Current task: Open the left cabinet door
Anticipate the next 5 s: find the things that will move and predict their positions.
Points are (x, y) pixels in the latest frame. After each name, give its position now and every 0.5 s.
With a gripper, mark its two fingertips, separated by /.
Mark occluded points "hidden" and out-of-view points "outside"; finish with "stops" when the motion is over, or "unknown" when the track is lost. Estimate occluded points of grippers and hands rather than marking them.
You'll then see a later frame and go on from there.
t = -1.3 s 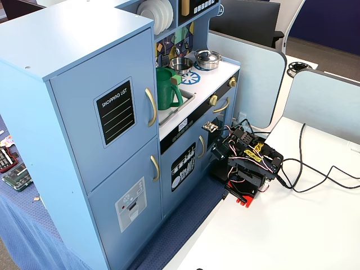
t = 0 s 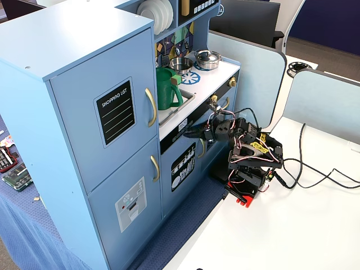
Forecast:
blue cabinet door with shopping list: (112, 109) (112, 109) (112, 109) (115, 111) (121, 115) (124, 117) (124, 118) (127, 122) (131, 127) (133, 129) (133, 129)
black robot gripper: (183, 133)/(183, 135) (172, 119)/(172, 125) (162, 109)/(161, 119) (156, 116)/(156, 127) (159, 128)/(163, 142) (180, 121)/(186, 134) (179, 98)/(179, 108) (175, 102)/(175, 113) (172, 114)/(174, 127) (179, 129)/(181, 139) (195, 147)/(197, 152)

